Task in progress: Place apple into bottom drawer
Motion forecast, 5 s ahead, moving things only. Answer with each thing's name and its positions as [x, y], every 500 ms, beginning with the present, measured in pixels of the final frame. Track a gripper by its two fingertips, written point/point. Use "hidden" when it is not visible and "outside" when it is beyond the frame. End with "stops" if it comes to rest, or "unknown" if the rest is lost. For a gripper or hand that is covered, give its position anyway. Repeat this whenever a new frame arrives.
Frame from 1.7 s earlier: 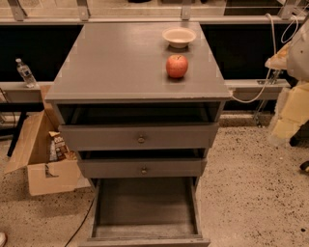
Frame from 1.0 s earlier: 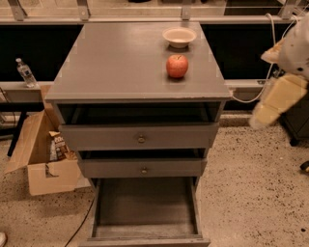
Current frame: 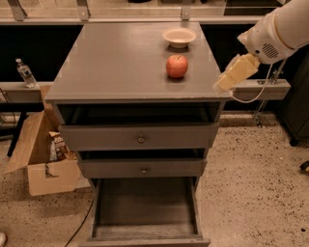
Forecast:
red apple: [177, 66] [177, 66] [177, 66] [177, 66] [177, 66] [171, 68] [165, 69] [172, 61] [179, 60] [180, 68] [176, 92]
robot gripper: [216, 90]/[221, 79] [201, 85]/[207, 74] [187, 81]/[195, 70] [173, 78]/[183, 67] [159, 75]/[170, 64] [157, 73]/[168, 62] [155, 72]/[165, 61] [162, 65]/[176, 48] [170, 66]/[185, 45] [171, 75]/[185, 52] [166, 101]/[180, 74]

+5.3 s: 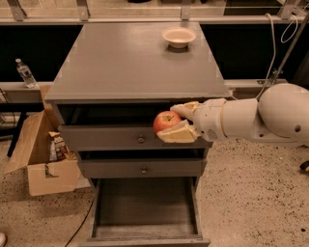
red apple: [168, 126] [163, 135] [153, 151] [140, 170] [135, 179] [136, 182] [139, 188] [140, 194] [140, 200] [140, 205] [140, 206]
robot gripper: [158, 134]/[171, 109] [154, 144]/[167, 119] [144, 159]/[157, 136] [132, 178]/[145, 157] [127, 186]/[139, 166] [128, 189]/[140, 169] [132, 195]/[142, 176] [133, 201]/[143, 183] [134, 206]/[144, 190] [134, 210]/[144, 195] [133, 211]/[143, 197]

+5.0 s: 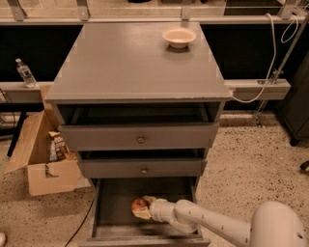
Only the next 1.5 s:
red apple: [140, 206] [140, 208] [135, 217] [130, 226]
robot gripper: [133, 211]/[143, 197] [134, 213]/[144, 199] [136, 218]/[153, 197] [139, 222]/[161, 194]

